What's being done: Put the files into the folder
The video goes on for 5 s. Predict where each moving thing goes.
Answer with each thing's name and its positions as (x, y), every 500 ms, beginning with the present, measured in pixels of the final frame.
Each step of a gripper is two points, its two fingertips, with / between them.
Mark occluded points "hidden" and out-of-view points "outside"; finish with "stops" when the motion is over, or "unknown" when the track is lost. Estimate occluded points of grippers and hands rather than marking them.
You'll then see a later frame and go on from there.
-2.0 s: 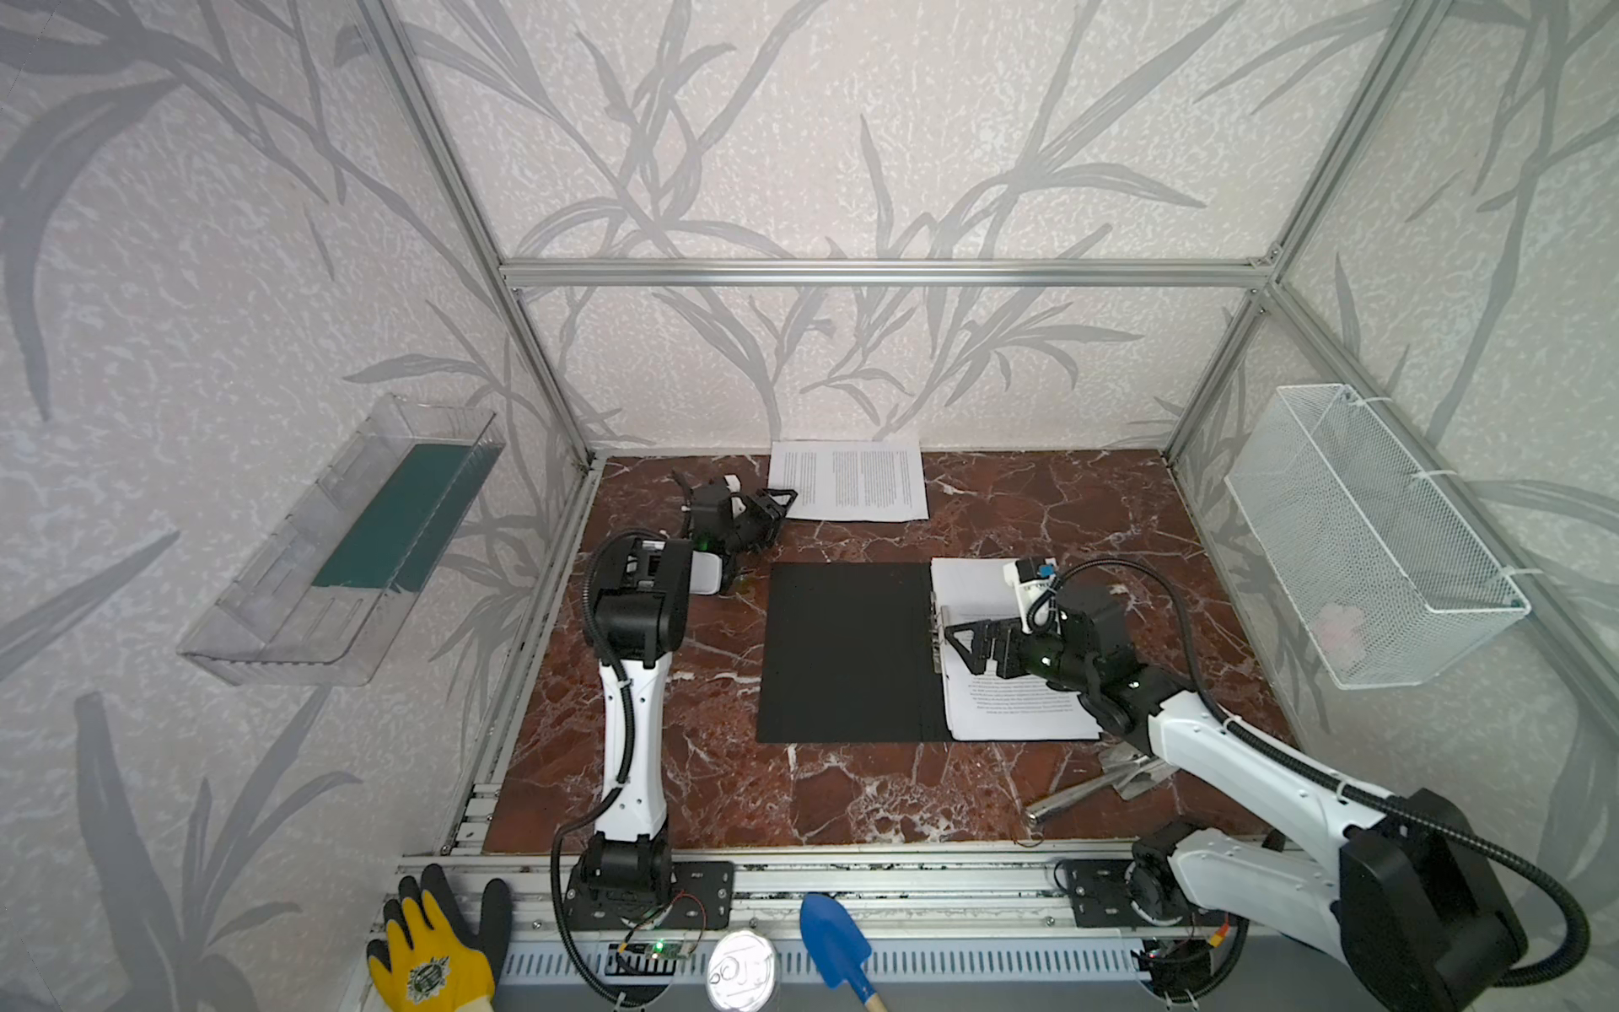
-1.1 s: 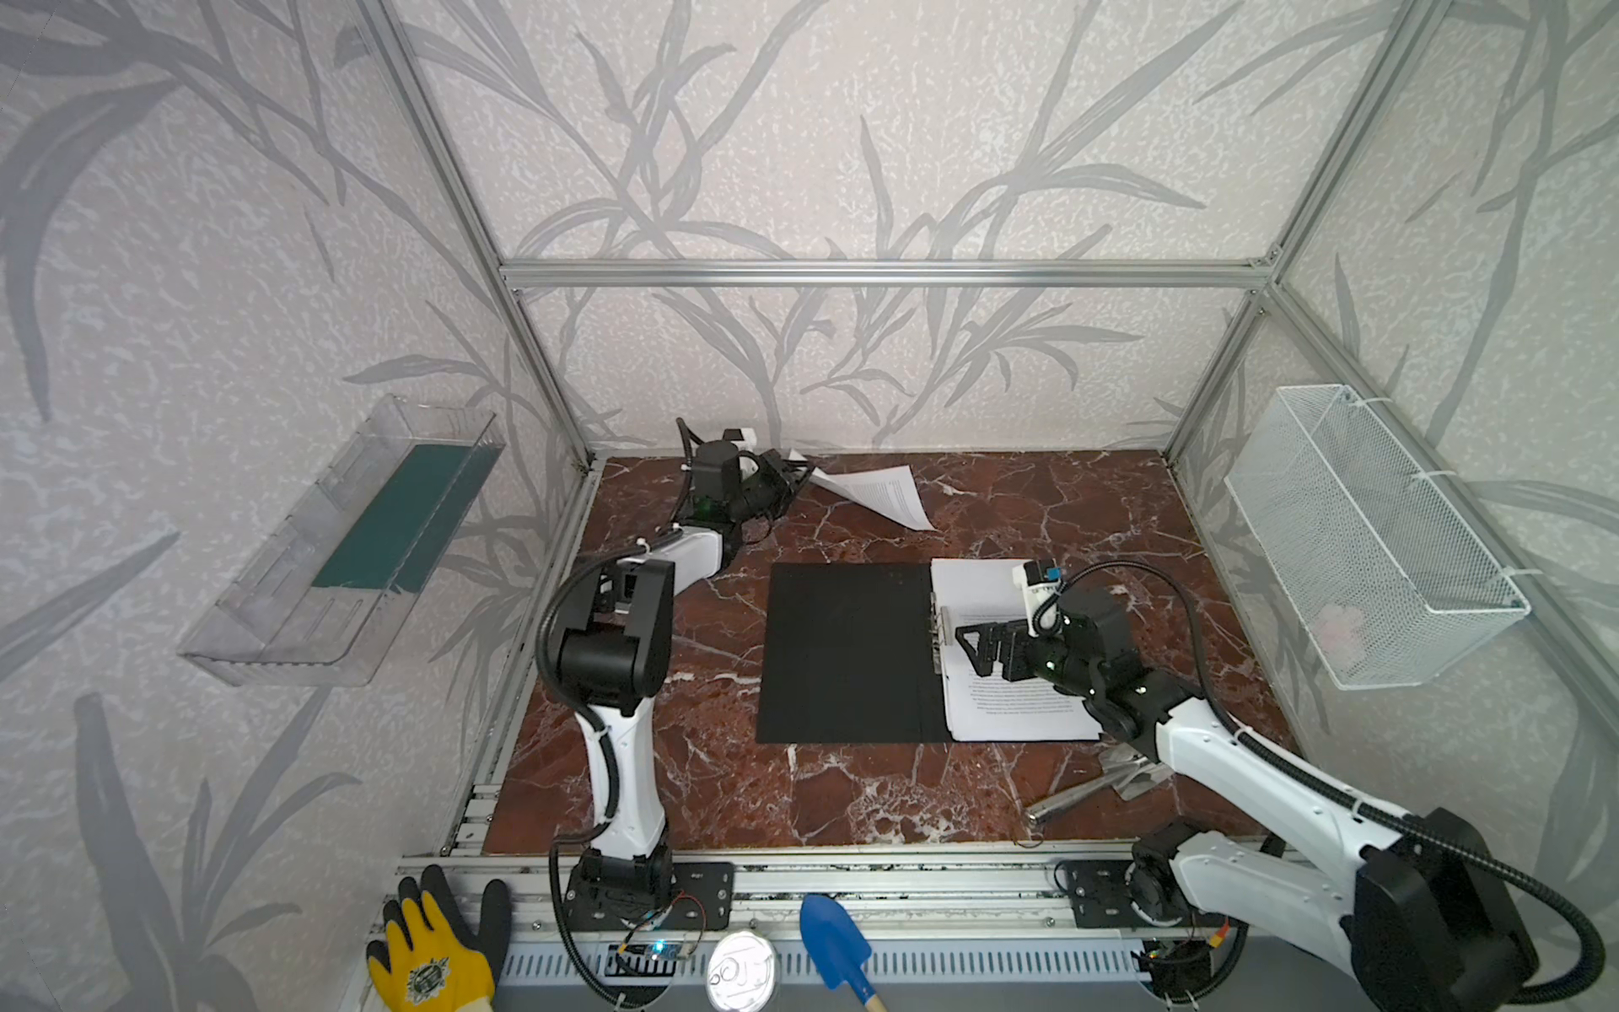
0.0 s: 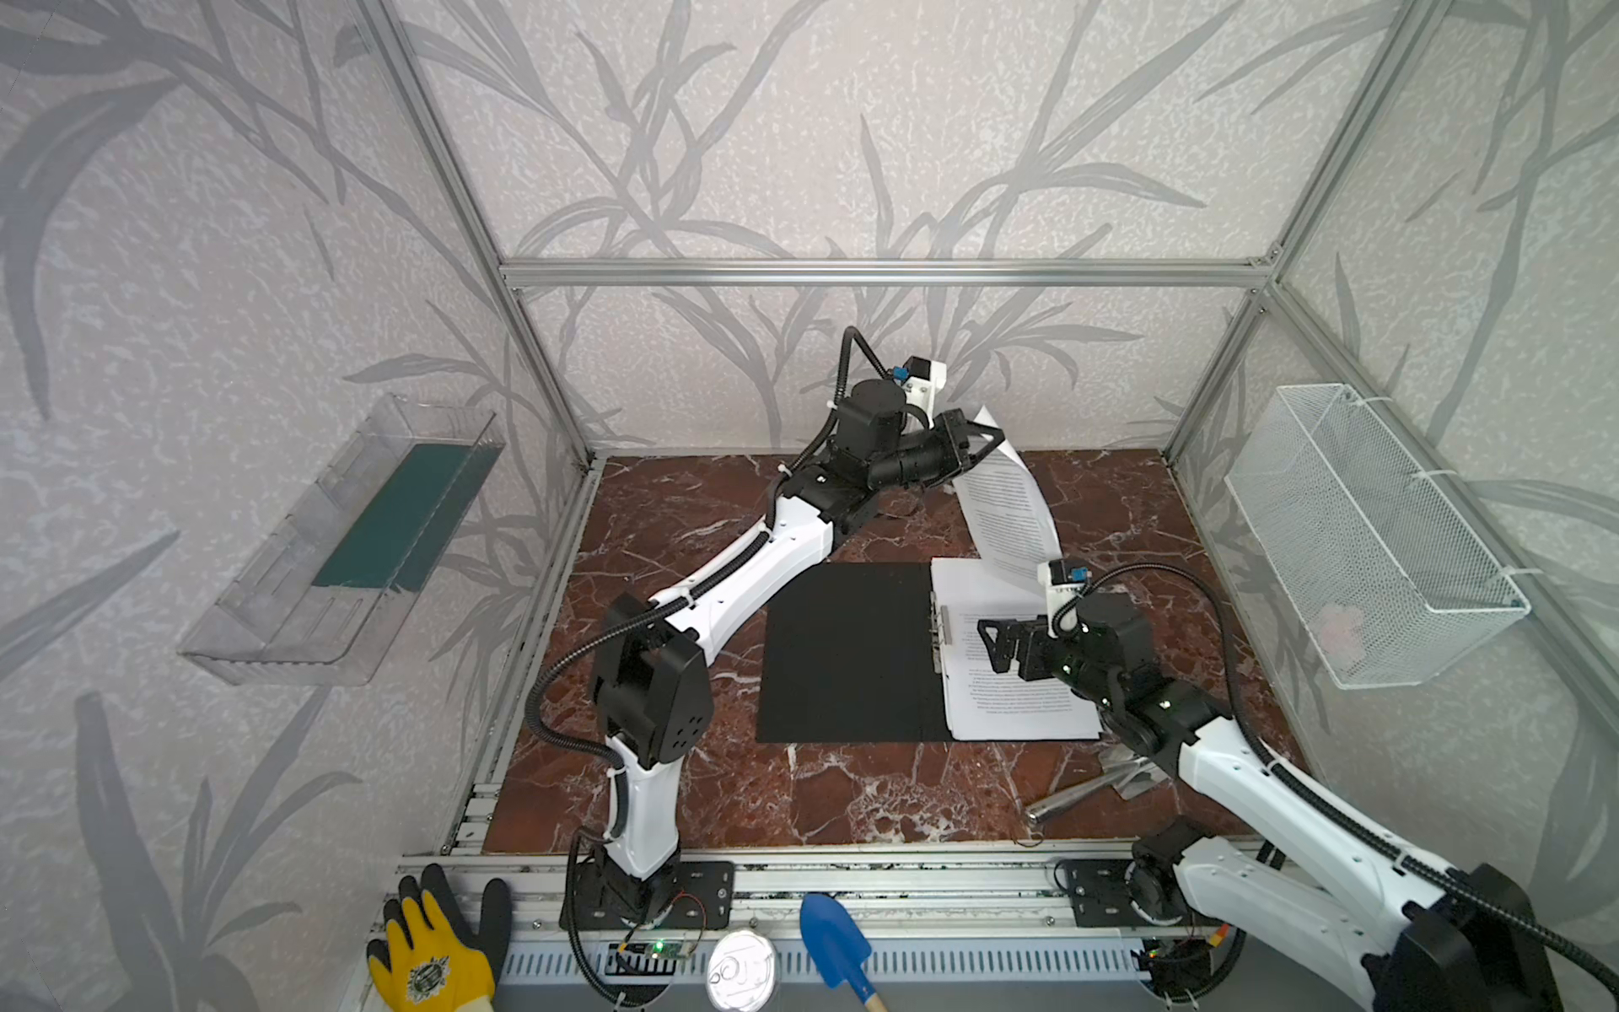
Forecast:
printed white paper sheet: (1007, 506) (974, 552) (916, 622) (911, 613) (919, 611) (929, 610) (940, 609) (944, 607) (943, 607) (943, 601) (954, 573)
robot's left gripper: (999, 432)/(1000, 432) (920, 535)/(921, 534) (838, 639)/(839, 639) (817, 644)/(818, 644) (833, 636)/(834, 636) (847, 634)/(847, 633) (854, 631)/(854, 631) (855, 633)/(855, 632) (856, 631)/(856, 630) (859, 633)/(859, 632) (844, 628)/(869, 605)
robot's right gripper: (980, 624)/(1037, 620) (998, 617)/(1054, 610) (973, 630)/(1024, 633) (895, 678)/(947, 678) (879, 662)/(927, 671) (882, 667)/(925, 681) (887, 656)/(922, 678) (886, 645)/(903, 661) (895, 633)/(902, 643) (902, 634)/(903, 635) (918, 606)/(920, 607)

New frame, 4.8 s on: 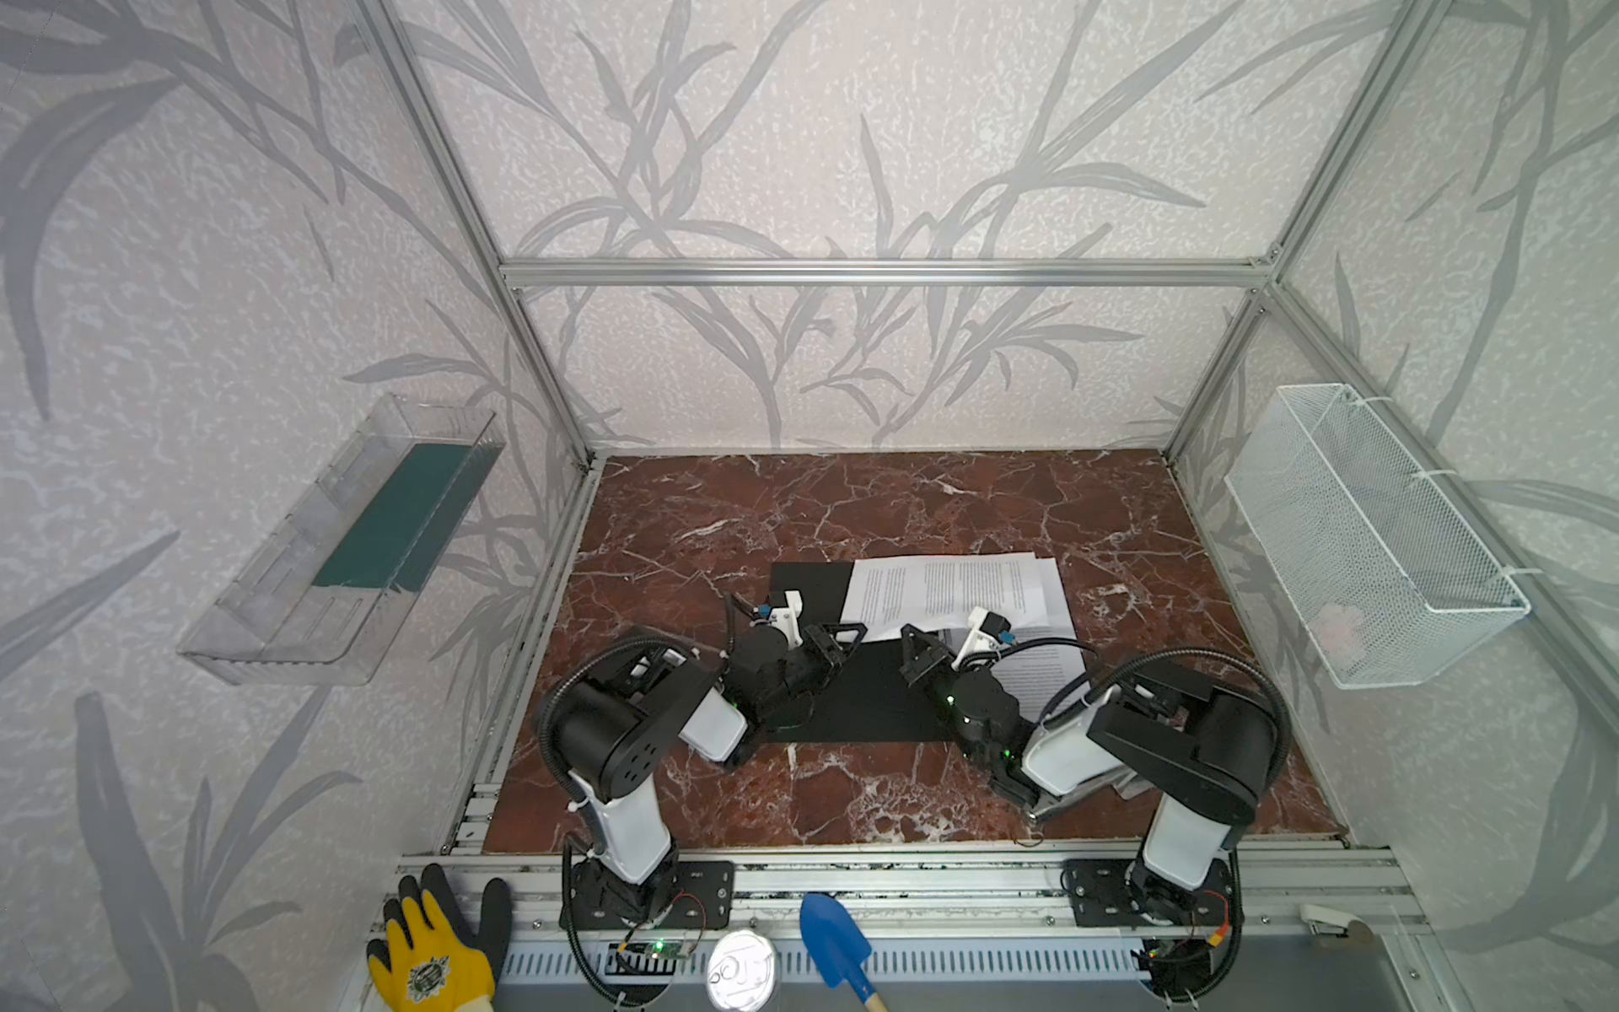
printed white paper sheet: (946, 595) (963, 548) (964, 552) (988, 605) (1022, 621) (1023, 619) (1013, 625) (1012, 627) stops
robot's left gripper: (858, 638)/(864, 628) (818, 605)/(854, 594) (797, 625)/(844, 614) stops
robot's right gripper: (908, 625)/(909, 626) (923, 585)/(925, 585) (938, 599)/(940, 599) (1039, 646)/(1042, 646) (1073, 631)/(1076, 629) (1067, 633)/(1069, 631) (1045, 649)/(1047, 647) (1060, 650)/(1063, 648) (1060, 655)/(1062, 653) stops

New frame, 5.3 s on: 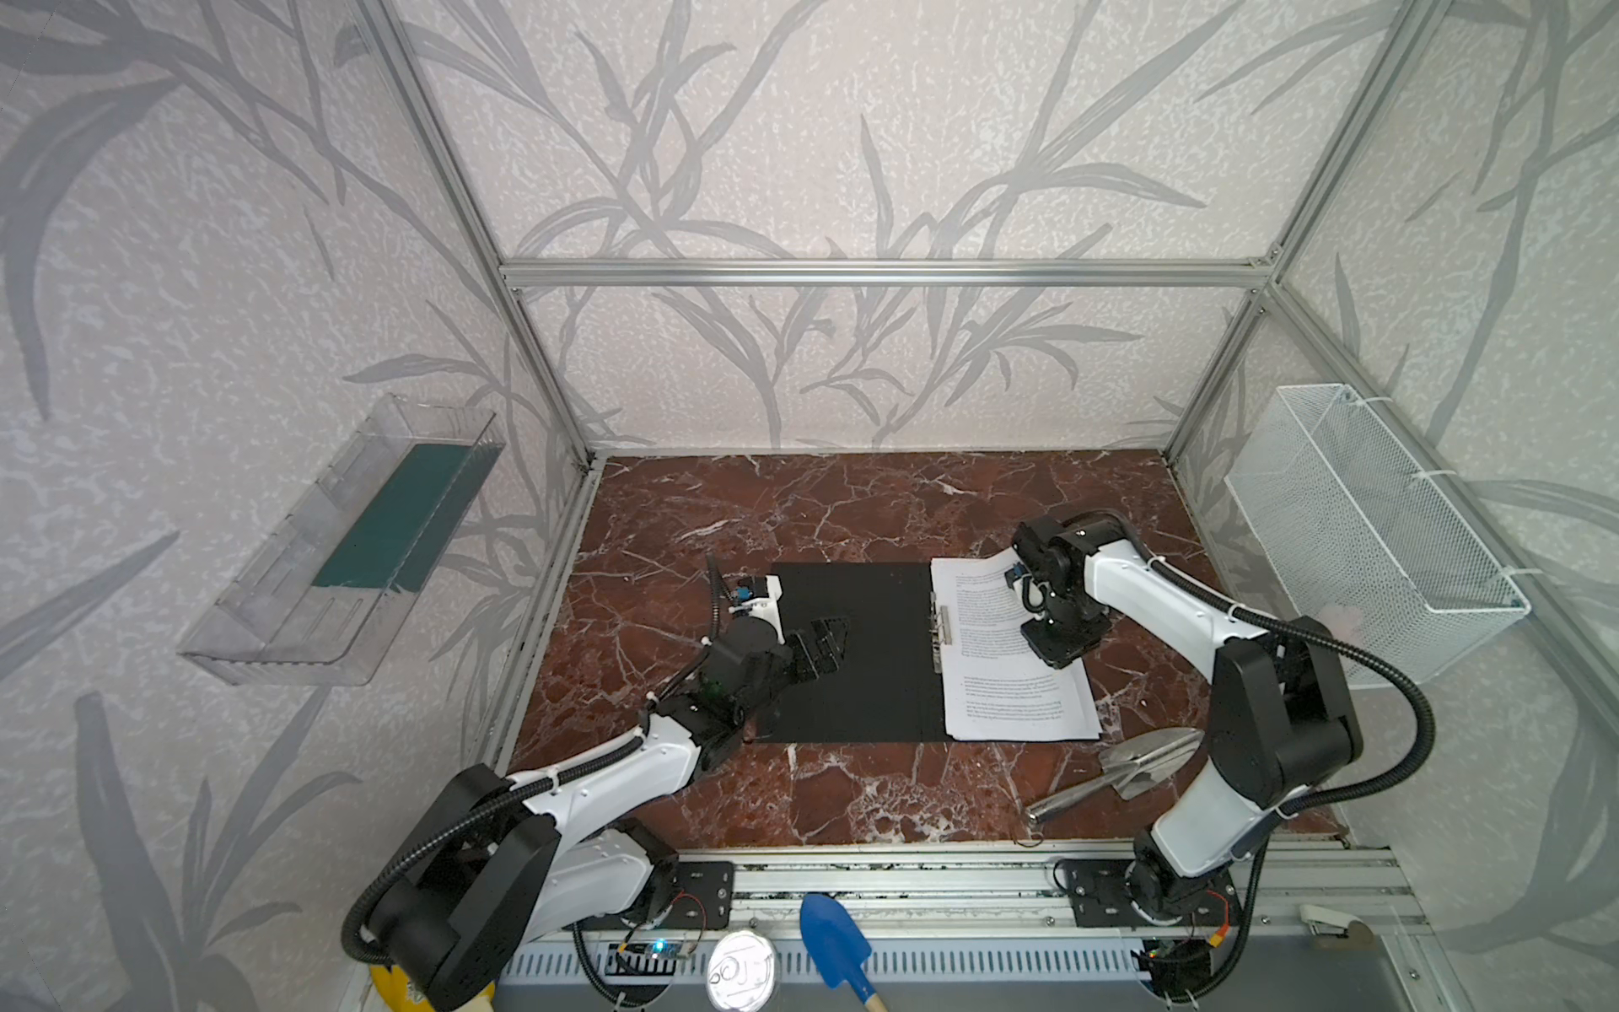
printed white paper sheet: (1014, 643) (1014, 645) (1014, 645) (1014, 645) (1010, 641) (994, 634) (963, 626) (935, 619) stops
black clip folder: (926, 650) (926, 650) (926, 650) (926, 650) (924, 651) (910, 649) (877, 636) (850, 628) stops
robot's left gripper: (797, 634)/(846, 621) (797, 634)/(846, 621) (797, 625)/(844, 614) (797, 626)/(843, 614) (796, 626)/(843, 613) (796, 625)/(843, 613) (796, 625)/(843, 613) (795, 624)/(842, 612) (789, 623)/(837, 611) (791, 599)/(838, 588) (829, 586)/(855, 565)
robot's right gripper: (1055, 665)/(1070, 657) (1067, 625)/(1135, 607) (956, 623)/(999, 613) (936, 633)/(960, 629) (939, 631)/(948, 630) (927, 626)/(933, 625) (894, 616)/(901, 616) (866, 604)/(872, 605) (855, 598)/(875, 598) (913, 599)/(964, 591) (936, 679)/(983, 667)

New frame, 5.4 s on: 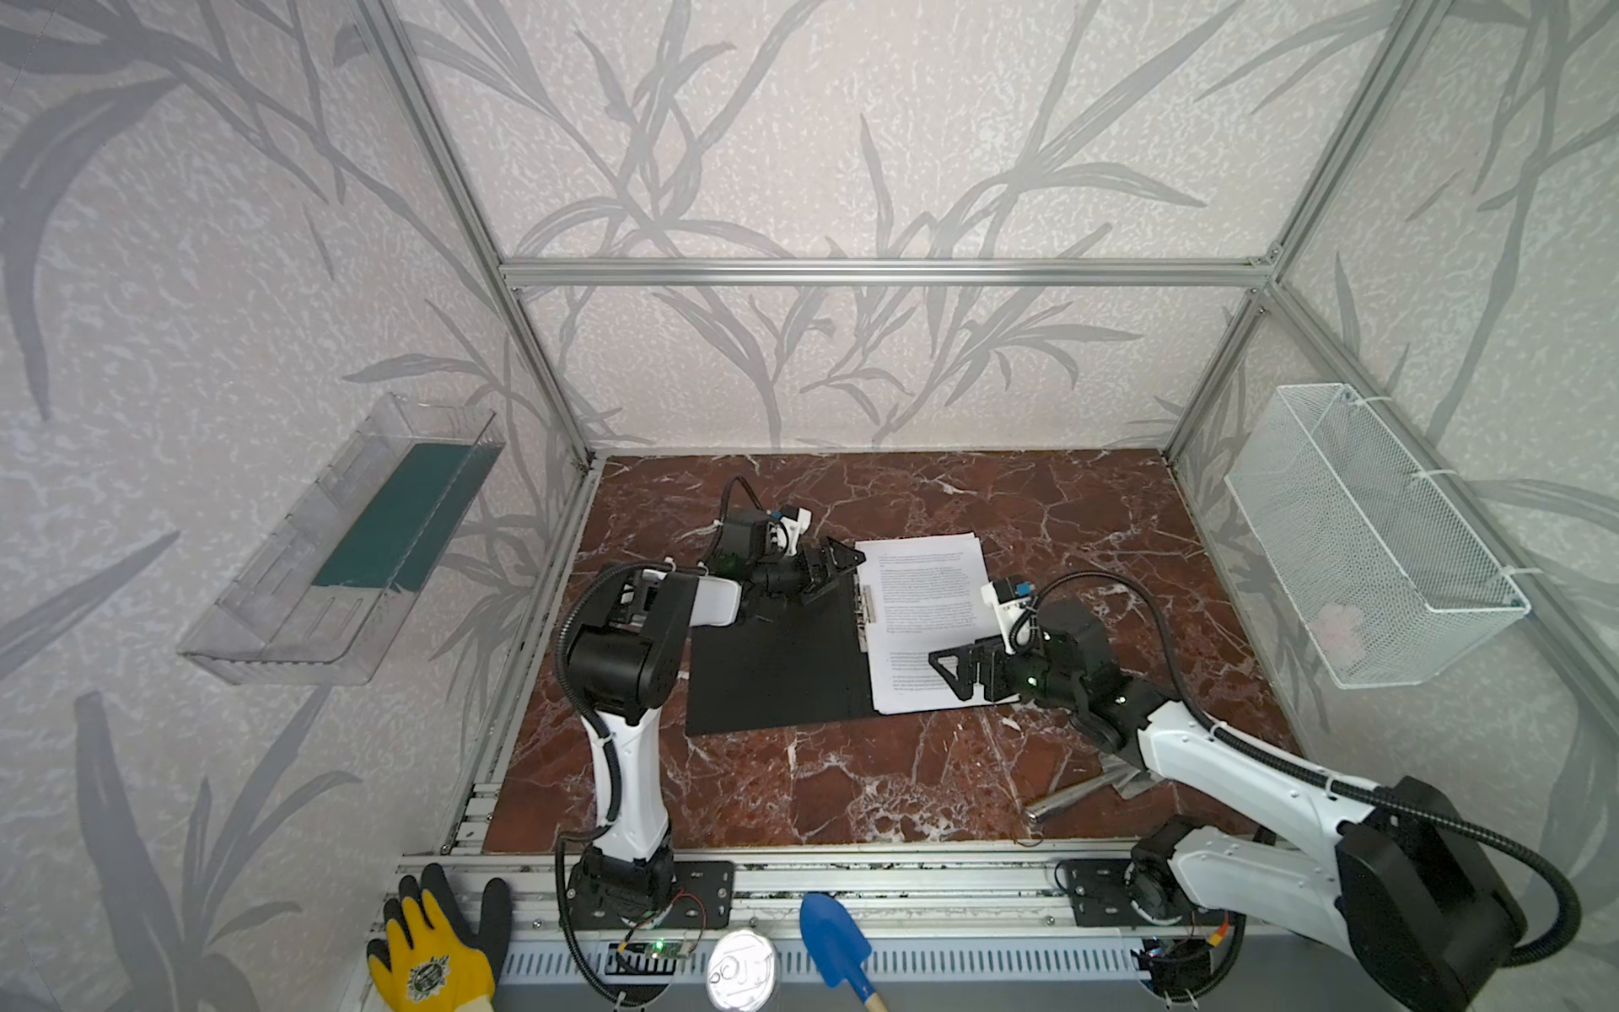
robot's left gripper: (839, 580)/(865, 559) (852, 580)/(877, 558) (859, 578)/(882, 555) (873, 573)/(895, 552) (883, 593)/(906, 575) (809, 555)/(850, 542) (739, 678)/(791, 658) (726, 684)/(779, 659) stops
robot's right gripper: (930, 658)/(974, 646) (931, 657)/(975, 645) (931, 656)/(976, 644) (931, 657)/(976, 644) (940, 647)/(989, 640) (974, 639)/(1025, 644) (934, 635)/(979, 645) (852, 601)/(877, 612) (846, 606)/(856, 614) stops

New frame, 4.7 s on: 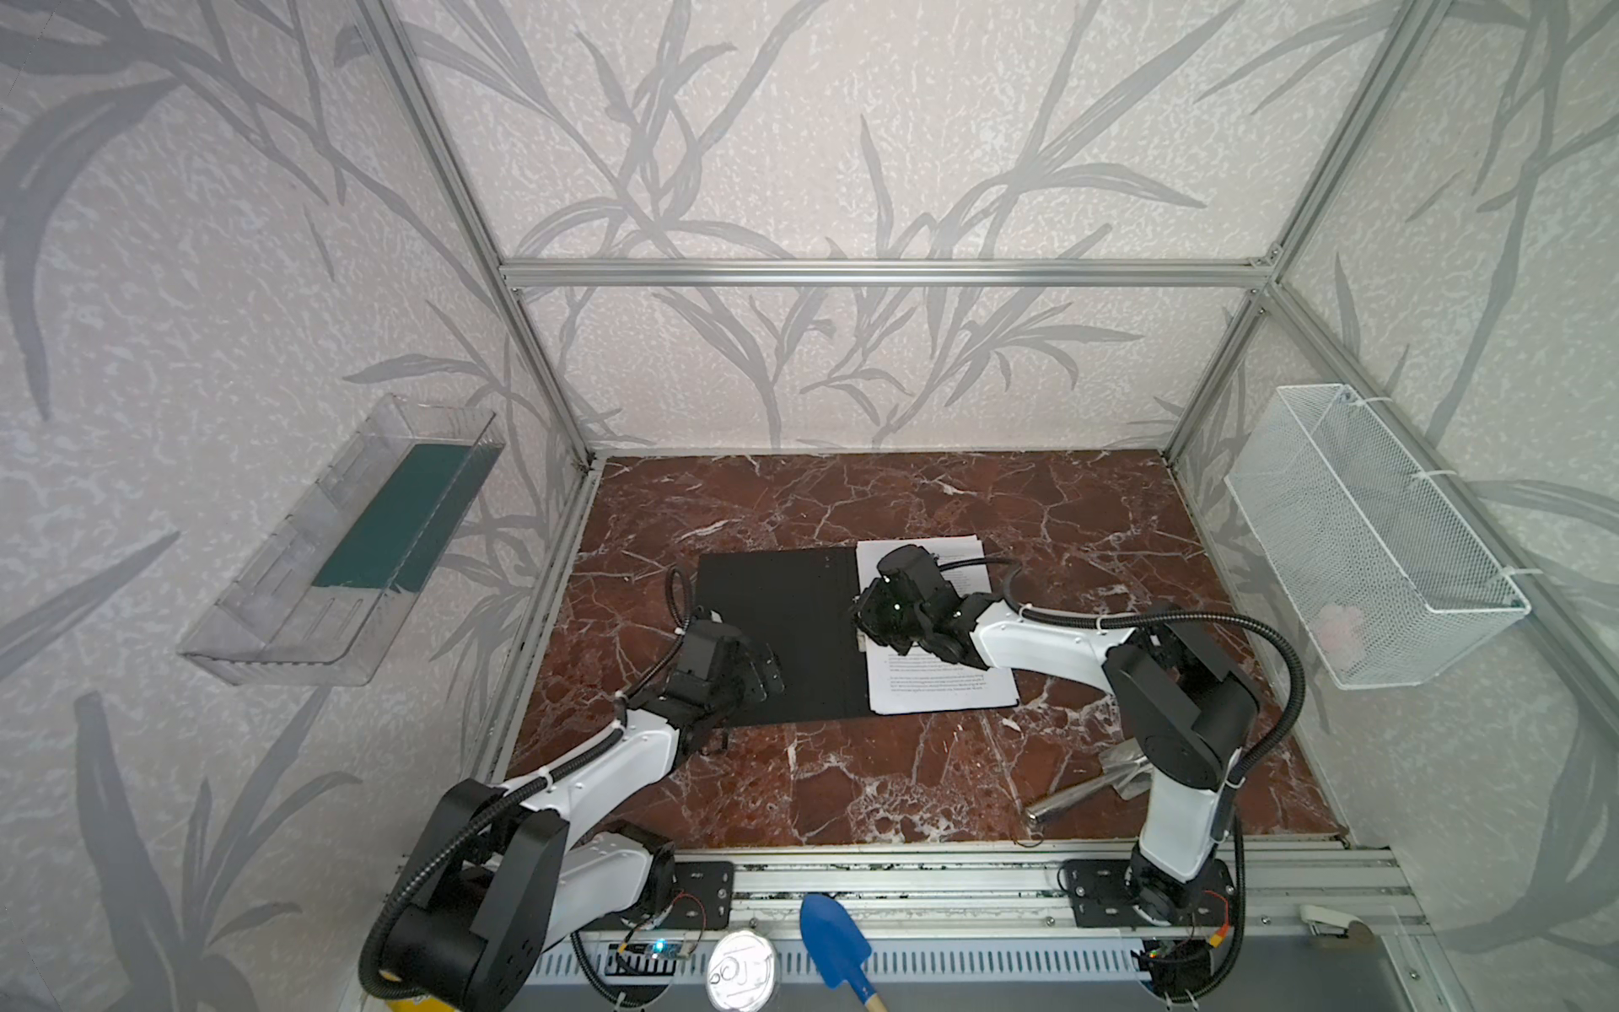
robot's right gripper: (850, 608)/(857, 614) (850, 600)/(855, 605) (852, 598)/(859, 605) (852, 603)/(857, 608) (858, 616)/(860, 618) (873, 637)/(875, 639) (891, 654)/(893, 655) (888, 658)/(891, 659) (887, 660)/(890, 661) (877, 654)/(880, 655) (873, 650)/(875, 650)

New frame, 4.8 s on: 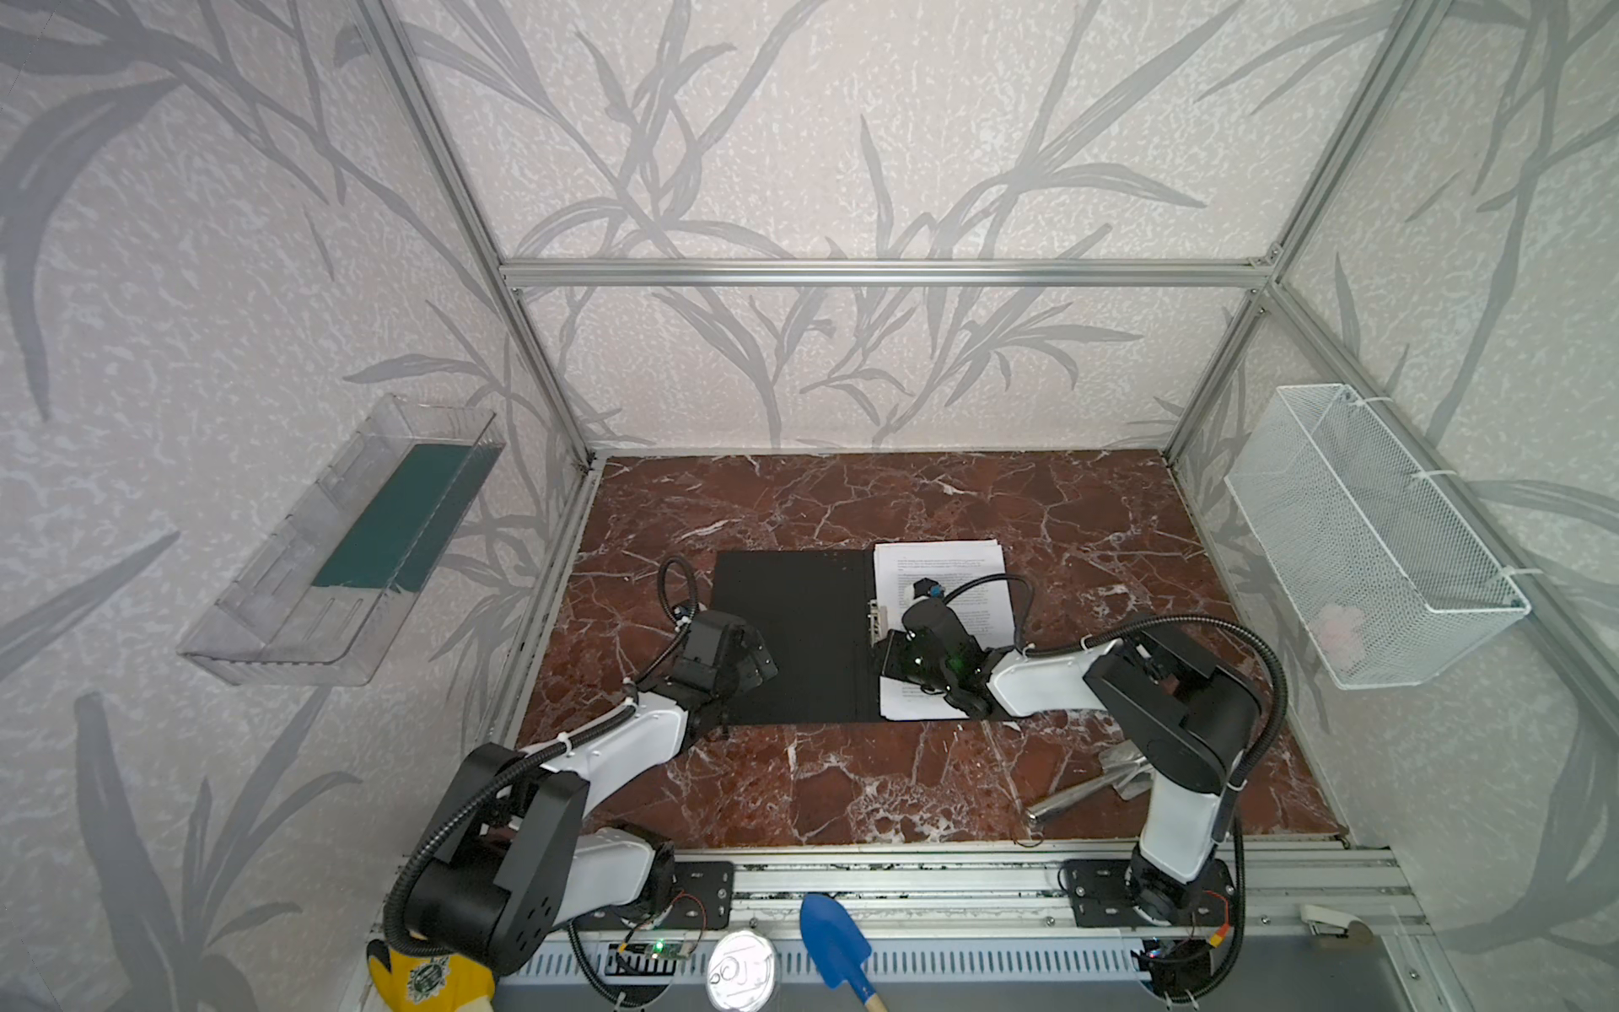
printed white paper sheet: (946, 627) (946, 627) (946, 632) (946, 632) (946, 632) (946, 632) (950, 627) (958, 618) (966, 610) (934, 609) (921, 607)
black clip folder: (863, 632) (863, 632) (863, 635) (863, 635) (863, 635) (863, 635) (867, 634) (874, 623) (880, 605) (876, 589) (865, 582)
robot's left gripper: (710, 679)/(763, 650) (709, 679)/(762, 650) (708, 680)/(762, 651) (708, 681)/(761, 651) (702, 677)/(757, 651) (679, 719)/(732, 683) (697, 721)/(744, 680) (717, 712)/(754, 671) (741, 653)/(771, 622) (815, 628)/(852, 618) (946, 637)/(996, 649)
robot's right gripper: (874, 651)/(876, 652) (873, 650)/(875, 650) (871, 653)/(877, 654) (865, 654)/(884, 658) (915, 598)/(963, 603) (1001, 647)/(1053, 664) (988, 651)/(1035, 671) (991, 641)/(1036, 662) (994, 638)/(1039, 659) (958, 636)/(999, 657) (1029, 565)/(1067, 597)

